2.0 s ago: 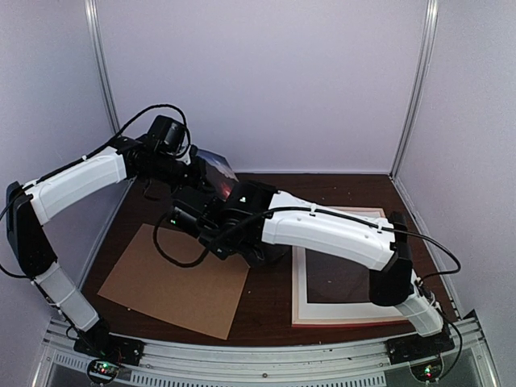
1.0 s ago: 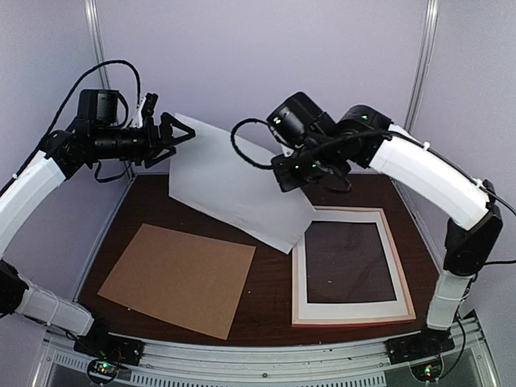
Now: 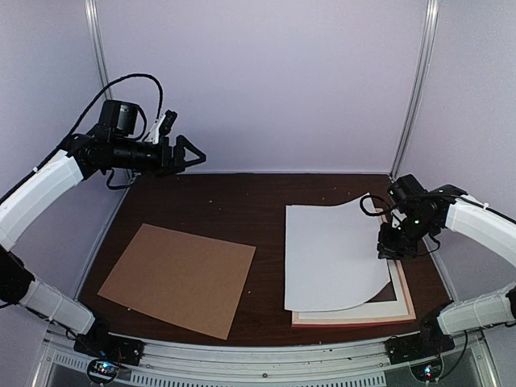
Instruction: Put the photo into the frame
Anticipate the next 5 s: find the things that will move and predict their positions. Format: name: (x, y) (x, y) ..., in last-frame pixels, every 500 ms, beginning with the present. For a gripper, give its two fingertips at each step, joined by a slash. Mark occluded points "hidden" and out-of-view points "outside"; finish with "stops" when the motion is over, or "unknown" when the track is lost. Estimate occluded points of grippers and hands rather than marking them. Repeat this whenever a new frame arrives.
photo with white back: (335, 256) (343, 261) (346, 260) (345, 261) (345, 261) (346, 261) (346, 261) (344, 261) (321, 265) (312, 265) (312, 265)
wooden picture frame: (345, 263) (345, 263) (345, 263) (345, 263) (345, 263) (345, 263) (345, 263) (343, 263) (321, 266) (311, 268) (311, 268)
robot's left gripper: (185, 168)/(205, 158) (198, 186)/(219, 180) (201, 191)/(223, 185) (201, 191)/(223, 185) (201, 191)/(223, 186) (201, 196)/(224, 191) (203, 200)/(225, 195) (206, 211)/(229, 207) (222, 240)/(248, 239) (227, 257)/(255, 264) (194, 244)/(224, 254)
robot's right gripper: (380, 256)/(380, 256) (389, 266)/(389, 266) (391, 264)/(391, 264) (390, 267)/(391, 267) (387, 266)/(390, 267) (383, 261)/(405, 265) (383, 250)/(409, 254) (372, 248)/(395, 253) (348, 250)/(370, 257) (350, 245)/(374, 247) (286, 279)/(306, 270)

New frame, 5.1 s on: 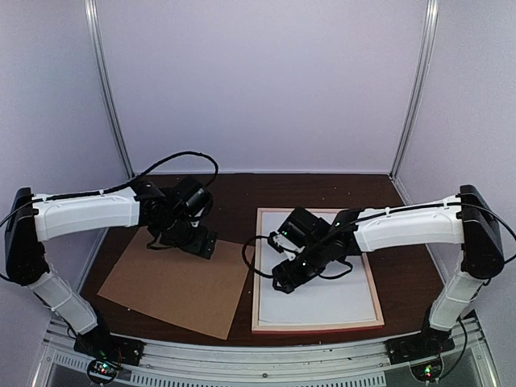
photo with white back: (312, 265) (312, 265) (312, 265) (312, 265) (312, 265) (314, 265) (333, 260) stops
wooden picture frame: (311, 268) (311, 268) (311, 268) (311, 268) (311, 268) (313, 267) (332, 262) stops
robot's left gripper: (181, 241)/(212, 250) (164, 237)/(195, 243) (159, 236)/(190, 242) (158, 236)/(188, 242) (140, 256)/(169, 255) (127, 252)/(152, 241) (120, 247)/(141, 232) (118, 243)/(140, 233) (122, 250)/(142, 241) (125, 253)/(142, 242) (126, 252)/(143, 242)
robot's right gripper: (275, 287)/(295, 276) (270, 305)/(288, 290) (277, 308)/(293, 292) (276, 306)/(294, 288) (235, 277)/(257, 262) (229, 284)/(250, 273) (250, 269)/(273, 263) (239, 256)/(262, 257) (235, 248)/(256, 255) (237, 243)/(255, 253) (243, 241)/(255, 250)

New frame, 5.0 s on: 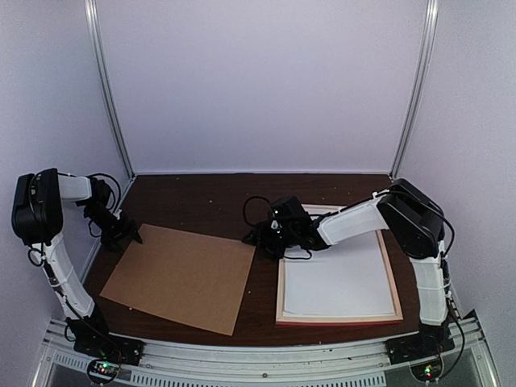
brown backing board: (182, 273) (183, 271) (178, 265) (183, 264) (194, 262) (212, 240) (238, 204) (261, 185) (243, 201) (236, 216) (231, 227)
robot's left gripper: (126, 252)/(143, 242) (126, 252)/(142, 242) (124, 251)/(140, 243) (137, 252)/(152, 243) (138, 249)/(154, 239) (131, 228)/(150, 215) (153, 187)/(170, 169) (159, 181)/(176, 161) (164, 179)/(181, 158) (168, 192)/(183, 169) (172, 195)/(183, 176)
robot's right gripper: (243, 241)/(255, 251) (246, 238)/(254, 246) (241, 222)/(247, 230) (230, 228)/(235, 234) (241, 238)/(244, 240) (256, 200)/(256, 200) (275, 165)/(276, 165) (279, 155)/(280, 155) (246, 181)/(247, 180) (222, 206)/(222, 205) (207, 224)/(209, 221)

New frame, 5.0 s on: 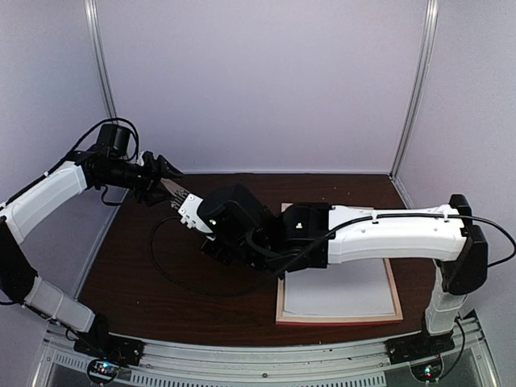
brown backing board: (231, 227) (228, 231) (227, 231) (227, 231) (227, 233) (229, 235) (235, 227) (240, 216) (243, 208) (246, 209) (249, 208)
robot's left gripper: (172, 195)/(183, 176) (176, 195)/(180, 187) (178, 194)/(179, 190) (181, 201)/(182, 200) (183, 200)/(184, 200) (189, 202)/(189, 202) (196, 193)/(196, 193) (196, 183)/(196, 182) (195, 176)/(195, 176) (197, 179)/(197, 179) (197, 185)/(197, 184)
robot's right gripper: (207, 224)/(209, 221) (198, 239)/(204, 230) (188, 250)/(201, 231) (187, 254)/(200, 235) (218, 220)/(239, 206) (262, 207)/(282, 201) (297, 214)/(316, 214) (297, 215)/(315, 217) (292, 213)/(310, 220) (288, 200)/(295, 210) (294, 197)/(296, 201)

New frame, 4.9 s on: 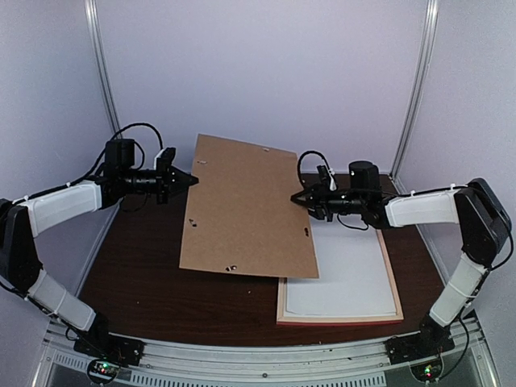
photo with white back: (334, 260) (334, 260) (334, 260) (334, 260) (334, 260) (334, 260) (334, 260) (333, 260) (332, 262) (306, 266) (274, 263)
wooden picture frame: (334, 262) (334, 262) (334, 262) (334, 262) (334, 262) (334, 262) (334, 262) (333, 262) (332, 263) (305, 267) (273, 265)
brown backing board: (248, 208) (252, 209) (270, 200) (289, 190) (308, 181) (332, 172) (341, 171) (344, 172) (344, 174) (341, 180) (320, 198)
robot's left gripper: (197, 182)/(198, 182) (200, 193)/(200, 191) (202, 204)/(204, 197) (197, 212)/(204, 197) (209, 235)/(225, 228) (245, 255)/(266, 256) (272, 256)/(287, 258) (275, 258)/(286, 260) (278, 257)/(284, 258) (253, 257)/(257, 257) (212, 258)/(217, 258)
robot's right gripper: (292, 199)/(295, 204) (298, 197)/(298, 200) (306, 185)/(306, 186) (322, 184)/(322, 185) (351, 172)/(351, 173) (381, 162)/(380, 163) (382, 164)/(382, 165) (384, 166)/(384, 166) (385, 166)/(385, 167) (385, 170)/(385, 171) (366, 180)/(366, 181)

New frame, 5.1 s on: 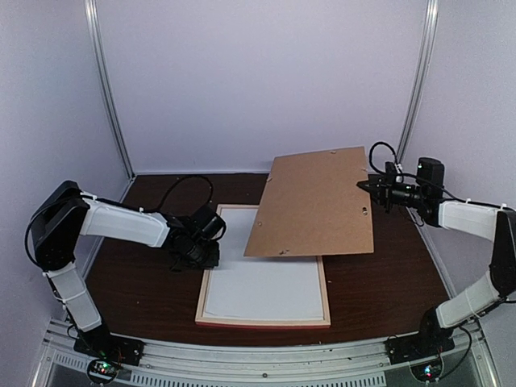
brown backing board: (313, 203) (286, 229) (268, 244) (265, 247) (263, 249) stops
robot's left gripper: (205, 260)/(212, 260) (179, 243)/(198, 242) (169, 236)/(188, 233) (171, 238)/(190, 236) (180, 237)/(199, 236) (206, 222)/(226, 222) (215, 226)/(233, 227) (215, 226)/(233, 226) (216, 230)/(233, 230) (214, 233)/(231, 232) (216, 235)/(231, 234)
robot's right gripper: (357, 184)/(357, 185) (331, 204)/(331, 204) (309, 220)/(309, 221) (305, 224)/(305, 225) stops

